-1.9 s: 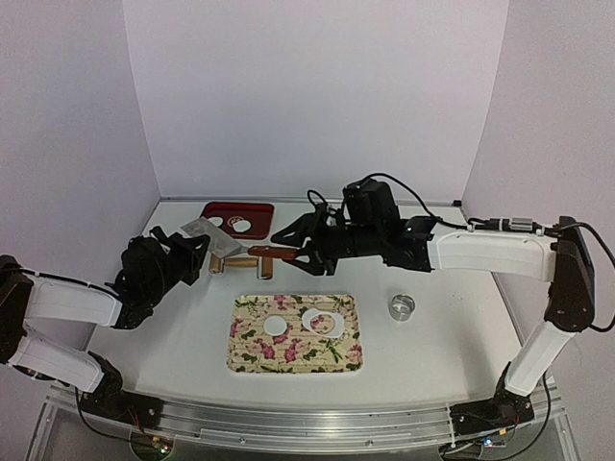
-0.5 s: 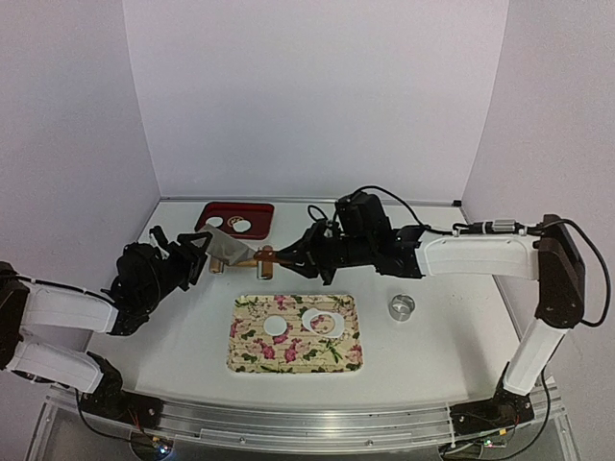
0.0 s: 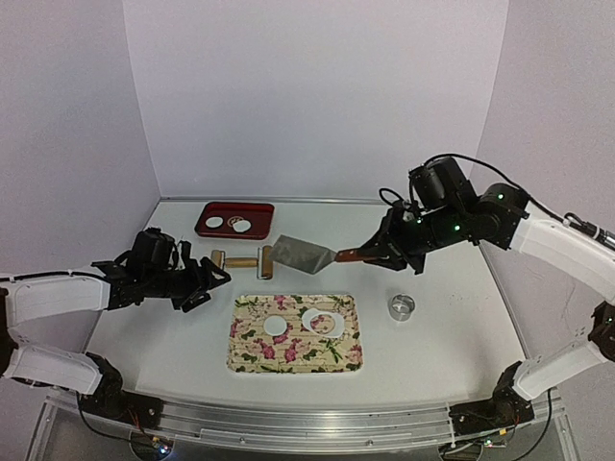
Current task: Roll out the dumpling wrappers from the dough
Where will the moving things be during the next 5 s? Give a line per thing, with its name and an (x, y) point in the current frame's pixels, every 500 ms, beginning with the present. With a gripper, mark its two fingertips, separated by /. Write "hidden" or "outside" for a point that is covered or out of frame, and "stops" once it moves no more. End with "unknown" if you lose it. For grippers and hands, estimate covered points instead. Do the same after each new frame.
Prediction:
metal spatula with wooden handle: (316, 255) (346, 322) (336, 324) (328, 326) (334, 328) (327, 328) (322, 330) (325, 332) (324, 331) (318, 328) (310, 323)
round white dough wrapper: (275, 326) (275, 326) (275, 326) (275, 326) (274, 326) (272, 325) (269, 325) (268, 325) (267, 323) (263, 321) (258, 316)
left gripper: (209, 298)/(230, 279) (218, 324)/(240, 315) (223, 324)/(238, 318) (229, 324)/(236, 322) stops
right gripper: (360, 259)/(357, 252) (397, 309)/(389, 302) (386, 310)/(378, 303) (377, 311)/(369, 304) (384, 315)/(377, 308) (378, 317)/(370, 310) (374, 321)/(366, 313) (377, 324)/(370, 315) (376, 323)/(368, 315) (369, 321)/(363, 313) (362, 319)/(356, 311)

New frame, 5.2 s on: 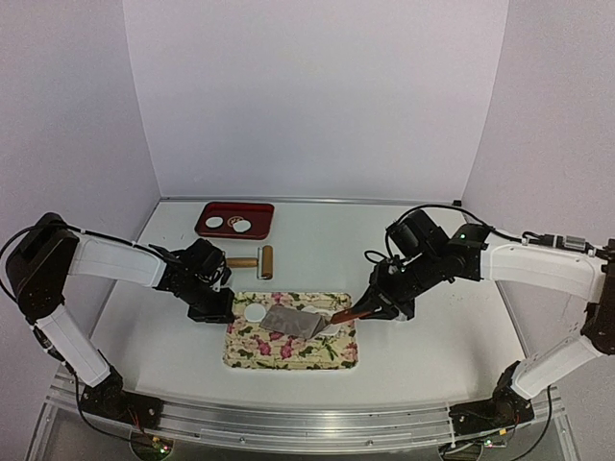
metal spatula with wooden handle: (307, 320) (302, 315) (305, 314) (308, 315) (304, 316) (299, 316) (294, 315) (291, 314) (285, 313) (291, 310) (292, 310)
round white dough wrapper: (255, 313) (250, 308) (250, 307) (251, 307) (251, 307) (250, 306) (247, 303) (245, 303) (245, 301) stops
left gripper: (229, 322)/(234, 320) (229, 322)/(234, 320) (231, 321)/(236, 319) (231, 321)/(237, 319) (231, 321)/(237, 319) (232, 322)/(237, 320) (232, 321)/(238, 319) (232, 320)/(238, 318) (221, 309)/(234, 306) (234, 295)/(252, 288) (234, 293)/(257, 286)
right gripper: (357, 318)/(352, 309) (352, 315)/(346, 306) (354, 314)/(349, 305) (357, 314)/(351, 306) (353, 315)/(347, 307) (348, 316)/(342, 307) (342, 315)/(336, 307) stops

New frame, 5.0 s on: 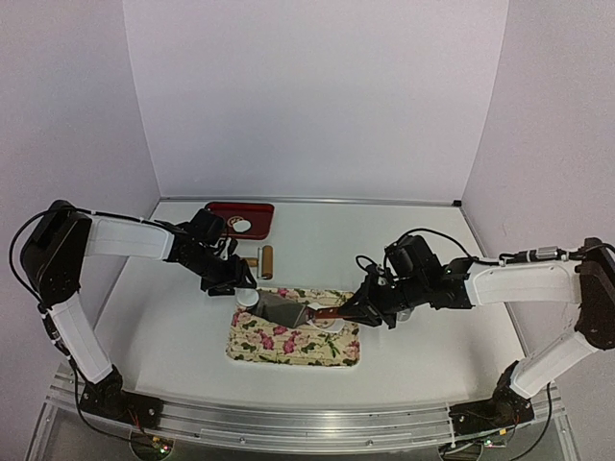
metal spatula with wooden handle: (292, 310) (293, 310) (294, 309) (293, 308) (288, 304) (285, 301) (285, 294) (281, 269) (277, 234) (277, 221) (279, 210)
round white dough wrapper: (247, 297) (248, 296) (249, 295) (250, 294) (251, 291) (250, 289) (250, 282) (247, 256) (246, 221) (250, 210) (253, 201)
left gripper: (234, 293)/(257, 286) (236, 291)/(258, 285) (238, 289)/(260, 283) (239, 288)/(261, 282) (240, 286)/(262, 280) (237, 280)/(261, 272) (225, 261)/(252, 251) (190, 246)/(214, 227) (174, 254)/(198, 236) (169, 258)/(194, 239) (167, 260)/(192, 241)
right gripper: (341, 318)/(337, 310) (342, 318)/(337, 310) (342, 317)/(337, 309) (340, 316)/(336, 308) (336, 313)/(332, 305) (333, 310)/(330, 302) (332, 304)/(329, 296) (327, 281)/(324, 273) (316, 247)/(313, 240) (311, 232)/(307, 225) (310, 221)/(307, 214)

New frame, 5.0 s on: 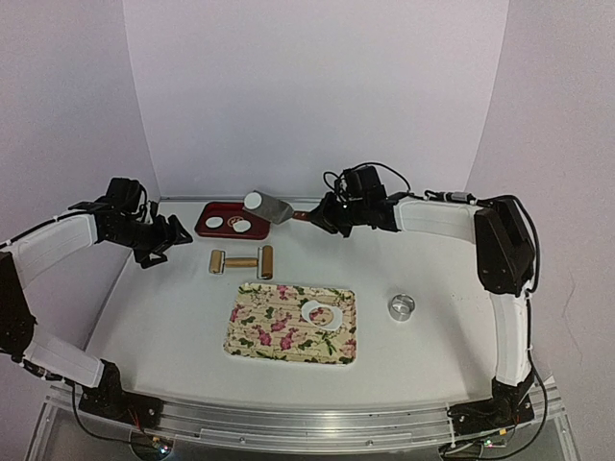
metal spatula with wooden handle: (279, 209) (286, 213) (289, 205) (287, 207) (289, 205) (303, 191) (344, 179) (372, 237) (375, 251) (372, 255) (371, 255)
round white dough wrapper: (253, 201) (258, 207) (262, 204) (261, 210) (262, 212) stops
left gripper: (167, 259)/(192, 240) (166, 265)/(191, 247) (165, 266)/(191, 247) (165, 266)/(191, 247) (164, 266)/(190, 247) (163, 267)/(190, 248) (161, 270)/(187, 252) (159, 277)/(184, 259) (158, 281)/(184, 263) (158, 281)/(182, 263) (162, 276)/(176, 260)
right gripper: (309, 221)/(307, 214) (312, 221)/(309, 214) (315, 213)/(312, 206) (313, 215)/(310, 206) (311, 213)/(309, 204) (319, 201)/(317, 192) (368, 192)/(366, 184) (406, 244)/(403, 237) (411, 258)/(406, 250) (419, 265)/(412, 253) (440, 267)/(436, 252)

